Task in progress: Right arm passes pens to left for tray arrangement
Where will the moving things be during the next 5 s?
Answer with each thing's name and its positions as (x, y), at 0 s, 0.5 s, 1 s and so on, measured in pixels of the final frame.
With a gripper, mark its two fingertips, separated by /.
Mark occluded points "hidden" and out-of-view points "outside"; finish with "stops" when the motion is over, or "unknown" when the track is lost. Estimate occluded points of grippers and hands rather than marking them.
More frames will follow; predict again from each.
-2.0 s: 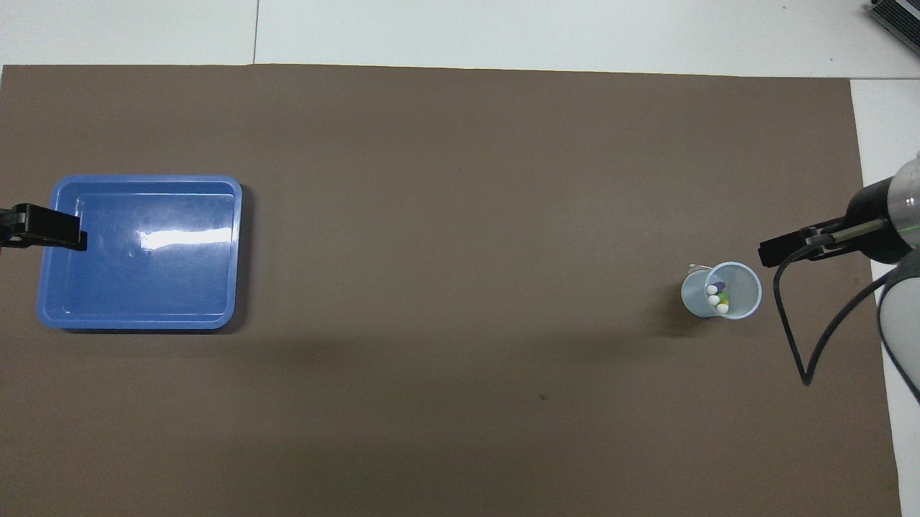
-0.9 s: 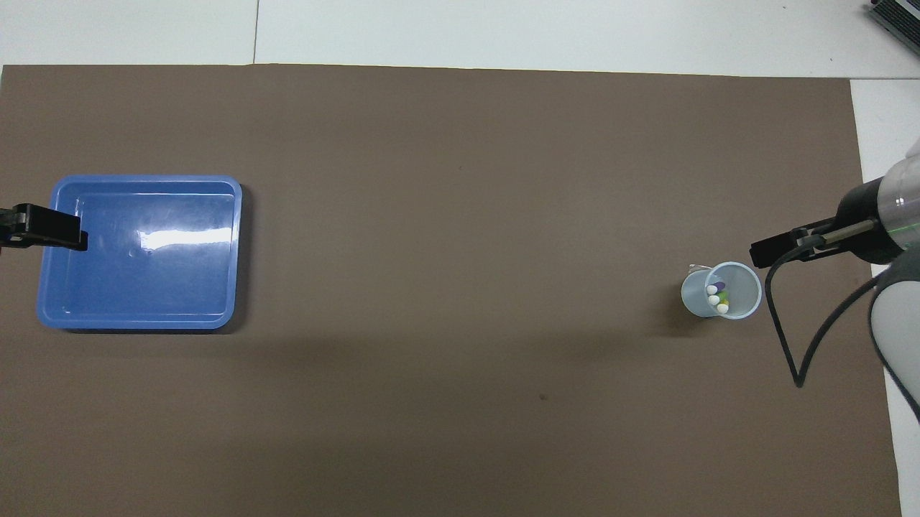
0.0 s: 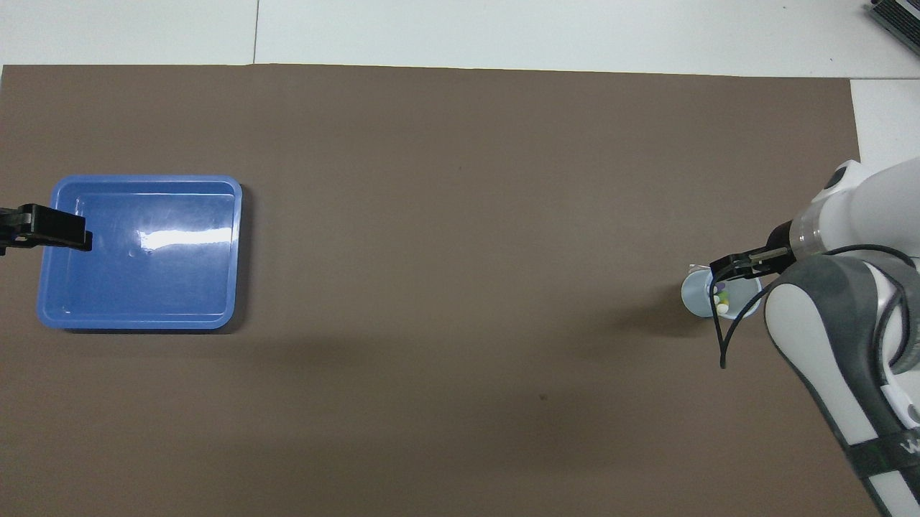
purple pen: (713, 289) (713, 289) (713, 289) (713, 289) (714, 289) (737, 289) (747, 280) (679, 269) (515, 269) (450, 311) (425, 332)
robot's left gripper: (81, 240)/outside (88, 248)/(6, 252) (109, 268)/(34, 277) (159, 272)/(98, 308) (181, 277)/(140, 339) (204, 267)/(183, 341) (228, 274)/(216, 352) (240, 265)/(235, 346) (306, 273)/(306, 351) (368, 280)/(370, 357) (393, 277)/(400, 351)
robot's right gripper: (765, 265)/(716, 274) (733, 283)/(699, 290) (728, 285)/(694, 290) (718, 285)/(696, 289) (718, 289)/(705, 292) (760, 291)/(748, 294) (780, 274)/(767, 279) (666, 264)/(654, 266) (538, 273)/(526, 272) (462, 329)/(449, 330) (451, 341)/(437, 343)

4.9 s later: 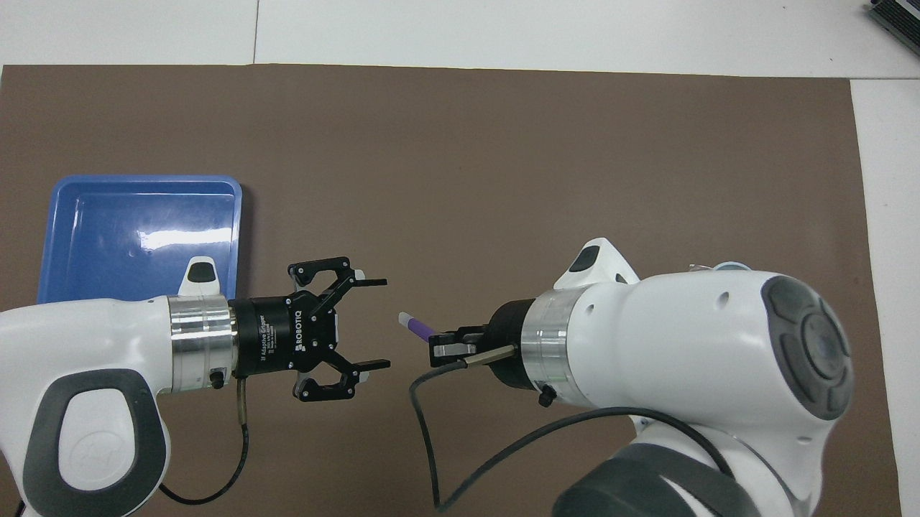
purple pen: (425, 332) (425, 332) (425, 332) (427, 327) (427, 323) (424, 319) (425, 318) (360, 344) (269, 382) (193, 393) (143, 385)
robot's left gripper: (387, 277)/(394, 351) (409, 278)/(418, 350) (419, 287)/(426, 341) (426, 303)/(428, 325) (429, 310)/(431, 324) (425, 305)/(427, 319) (423, 306)/(425, 320) (354, 323)/(351, 337) (277, 364)/(269, 375) (198, 384)/(186, 388) (152, 378)/(138, 378)
robot's right gripper: (450, 342)/(437, 344) (451, 341)/(437, 343) (451, 341)/(437, 343) (451, 337)/(438, 338) (454, 327)/(441, 329) (468, 329)/(430, 333) (556, 306)/(491, 323) (638, 288)/(578, 314) (706, 287)/(653, 313) (749, 301)/(703, 311) (735, 296)/(692, 299)

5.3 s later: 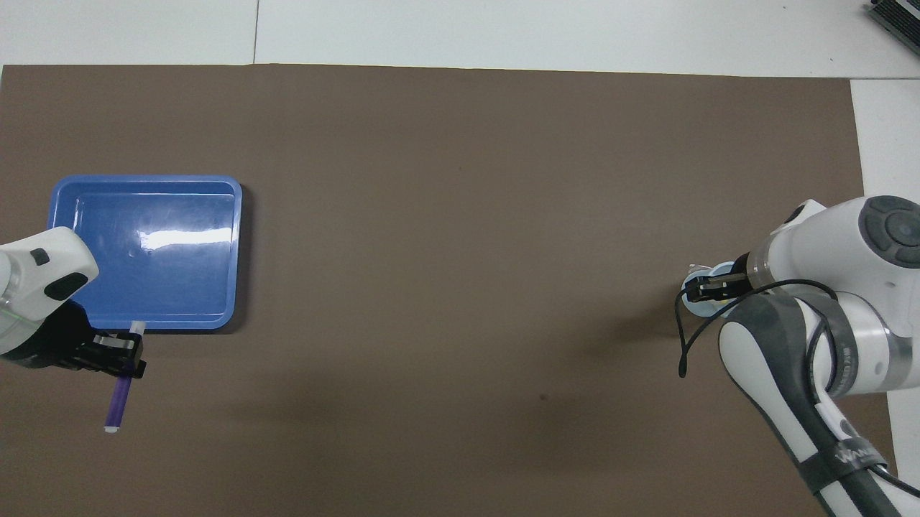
purple pen: (125, 378) (144, 342) (171, 299) (194, 281) (200, 274) (205, 271) stops
green pen: (717, 292) (717, 292) (717, 292) (723, 291) (743, 287) (719, 282) (623, 275) (511, 263) (415, 275) (378, 312) (376, 321)
robot's left gripper: (135, 366)/(121, 366) (148, 326)/(135, 326) (179, 293)/(168, 293) (202, 274)/(192, 274) (205, 267)/(195, 267) (217, 263)/(179, 263) (213, 254)/(171, 257) (211, 232)/(167, 251) (231, 209)/(199, 259) (278, 218)/(255, 278) (319, 248)/(302, 308)
robot's right gripper: (735, 291)/(694, 294) (728, 288)/(691, 291) (721, 289)/(698, 291) (733, 292)/(718, 294) (770, 287)/(758, 290) (767, 277)/(755, 283) (663, 275)/(651, 278) (537, 271)/(525, 268) (430, 295)/(418, 289) (396, 336)/(383, 332) (397, 341)/(384, 337)

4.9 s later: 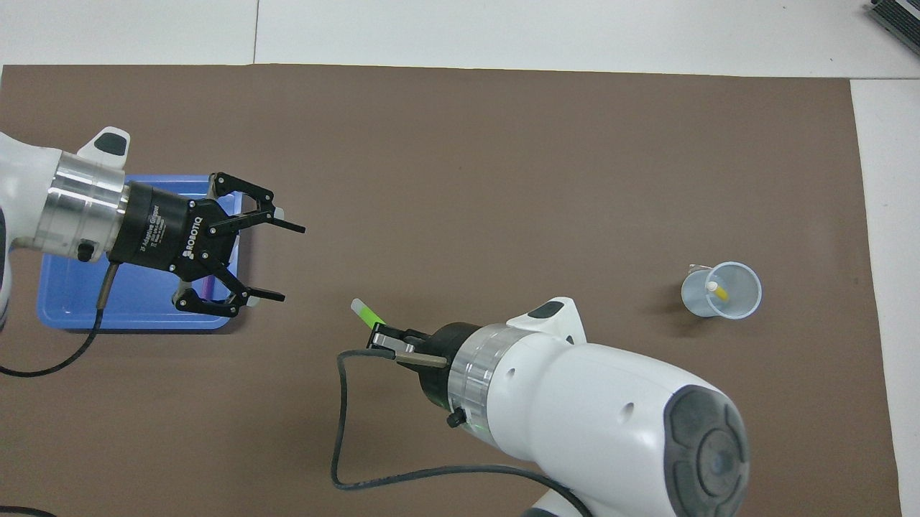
green pen: (375, 322) (377, 320) (377, 320) (379, 318) (385, 312) (388, 312) (388, 312) (388, 311) (379, 311) (329, 319) (235, 342)
robot's left gripper: (312, 242)/(294, 302) (359, 264)/(346, 323) (369, 268)/(358, 327) (380, 278)/(371, 324) (382, 297)/(379, 314) (385, 300)/(382, 314) (386, 300)/(383, 314) (387, 300)/(384, 315) (375, 298)/(372, 312) (298, 326)/(292, 339) (227, 363)/(216, 370)
robot's right gripper: (397, 341)/(384, 337) (398, 340)/(386, 336) (399, 339)/(387, 335) (400, 338)/(388, 335) (406, 332)/(393, 329) (411, 329)/(398, 325) (411, 329)/(398, 325) (441, 335)/(380, 316) (509, 297)/(446, 293) (607, 292)/(548, 313) (706, 276)/(670, 323)

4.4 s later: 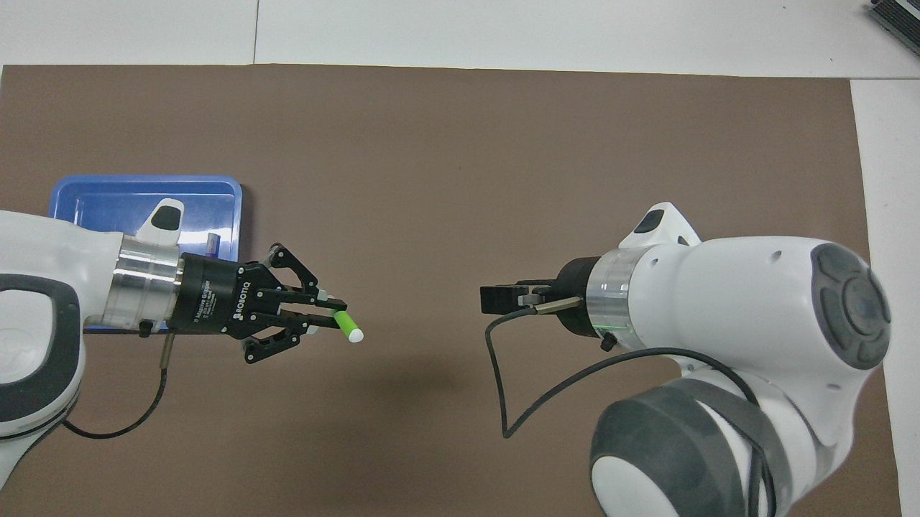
green pen: (341, 316) (247, 339) (153, 362) (101, 333) (107, 305) (120, 289) (148, 269) (155, 263) stops
yellow pen: (719, 292) (719, 292) (719, 292) (719, 292) (719, 292) (719, 292) (719, 292) (719, 292) (735, 291) (666, 306) (541, 302)
robot's left gripper: (309, 320)/(303, 333) (236, 363)/(226, 371) (161, 350)/(148, 351) (108, 323)/(94, 321) (113, 295)/(101, 293) (138, 270)/(127, 270) (158, 257)/(147, 257) (165, 256)/(145, 256) (166, 256)/(133, 256) (160, 238)/(124, 248) (200, 221)/(171, 257)
robot's right gripper: (593, 292)/(533, 309) (699, 278)/(659, 322) (704, 261)/(695, 318) (710, 258)/(707, 303) (709, 265)/(706, 299) (712, 267)/(709, 302) (711, 272)/(708, 298) (712, 280)/(711, 289) (741, 271)/(737, 281) (681, 283)/(672, 289) (559, 286)/(549, 285)

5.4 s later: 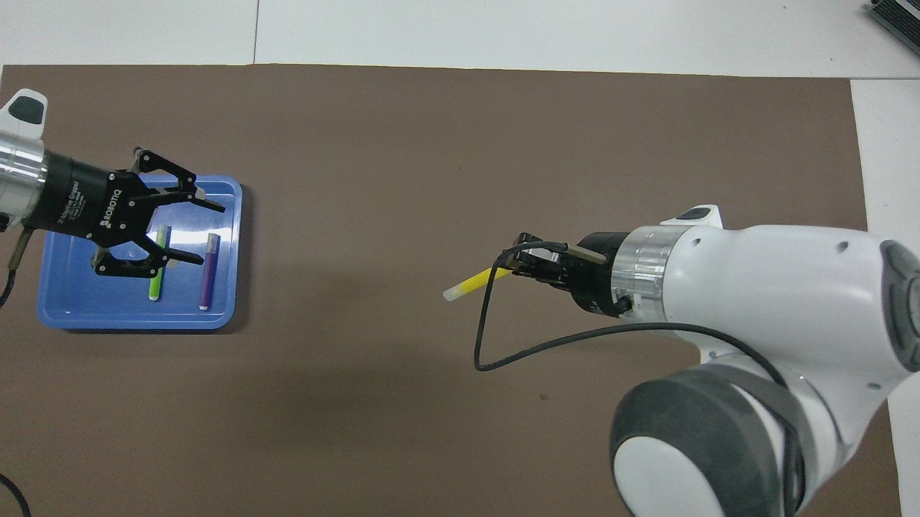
yellow pen: (483, 279) (408, 285) (390, 303) (390, 303) (394, 302) (394, 302) (397, 303) (397, 306) (397, 306) (393, 308) (382, 310)
robot's left gripper: (224, 207)/(205, 256) (286, 216)/(269, 276) (353, 244)/(341, 303) (408, 280)/(401, 338) (408, 289)/(403, 341) (408, 293)/(405, 332) (406, 285)/(404, 330) (414, 295)/(415, 332) (411, 297)/(412, 317) stops
robot's right gripper: (505, 265)/(495, 260) (440, 282)/(432, 275) (423, 302)/(414, 296) (424, 302)/(415, 296) (427, 301)/(418, 295) (429, 302)/(420, 296) (430, 301)/(421, 295) (429, 303)/(420, 297) (427, 306)/(418, 301) (426, 307)/(417, 302) (467, 310)/(424, 283)

